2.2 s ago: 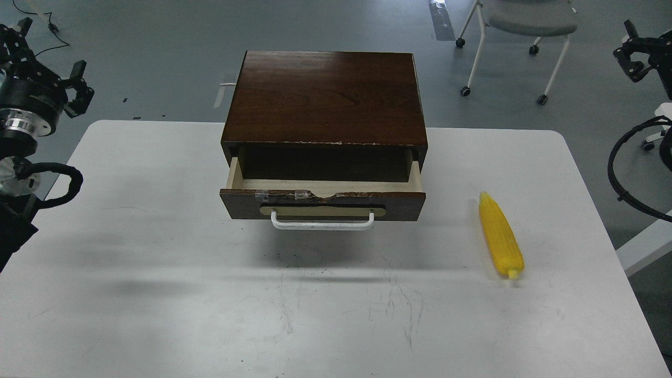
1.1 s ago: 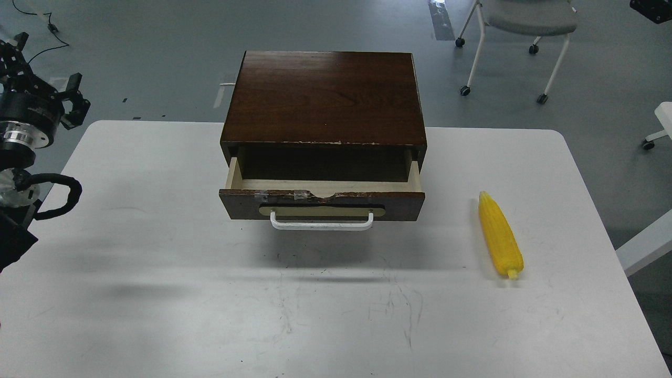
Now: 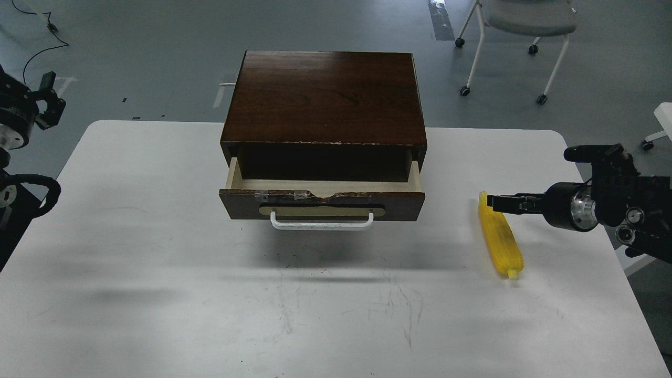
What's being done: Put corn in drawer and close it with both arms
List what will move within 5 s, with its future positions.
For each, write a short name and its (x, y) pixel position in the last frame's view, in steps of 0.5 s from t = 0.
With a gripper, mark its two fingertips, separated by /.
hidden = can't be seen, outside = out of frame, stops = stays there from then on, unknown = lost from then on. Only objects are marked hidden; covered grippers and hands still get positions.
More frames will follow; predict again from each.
yellow corn cob: (501, 235) (503, 180) (506, 111) (509, 41) (373, 85) (299, 151) (301, 168) (289, 151) stops
robot's left gripper: outside/(39, 69) outside/(33, 70) outside/(26, 69) outside/(22, 69) outside/(16, 67) outside/(4, 65) outside/(23, 71) outside outside outside (390, 134)/(390, 134)
robot's right gripper: (489, 200)/(521, 199) (478, 222)/(496, 221) (499, 190)/(499, 190) (471, 8)/(471, 8) (305, 87)/(305, 87) (301, 186)/(302, 152) (307, 204)/(307, 156) (284, 51)/(324, 25) outside outside outside/(604, 18)

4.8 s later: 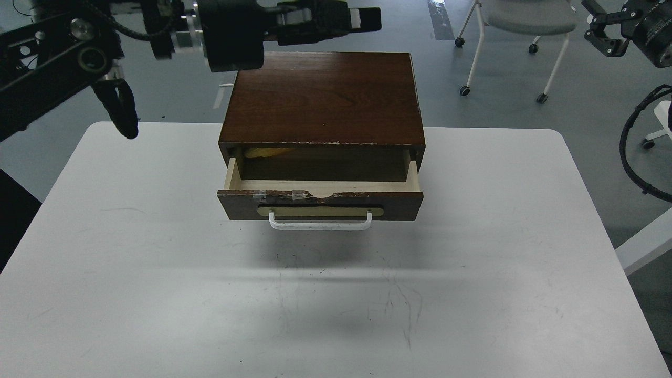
wooden drawer with white handle: (322, 186) (322, 186) (322, 186) (322, 186) (322, 184) (322, 180) (321, 171) (321, 168) stops
robot's left gripper: (398, 53)/(398, 53) (378, 187)/(378, 187) (327, 244)/(327, 244) (325, 245)/(325, 245) (325, 233)/(325, 233) (314, 216)/(314, 216) (318, 200)/(318, 200) (312, 194)/(312, 194) (302, 181)/(302, 181) (322, 187)/(322, 187) outside/(243, 6)
robot's right gripper: outside (628, 24)/(570, 55) (632, 55)/(574, 75) (635, 52)/(577, 73) (630, 51)/(572, 72) (630, 50)/(572, 72) (626, 51)/(569, 73) (625, 54)/(568, 76) (623, 51)/(566, 74) (623, 53)/(568, 77) (639, 49)/(581, 73)

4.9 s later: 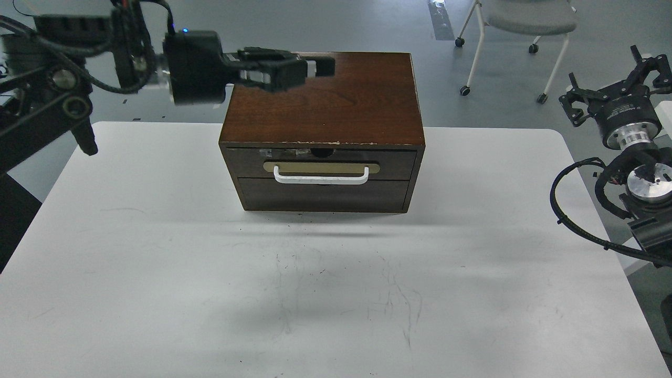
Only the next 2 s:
robot's left gripper: (320, 40)/(298, 41) outside outside/(36, 43) outside/(43, 75) (15, 55)/(69, 88)
robot's right gripper: (633, 50)/(576, 74) (650, 44)/(591, 69) (657, 27)/(595, 54) (661, 20)/(598, 47) (657, 17)/(595, 44)

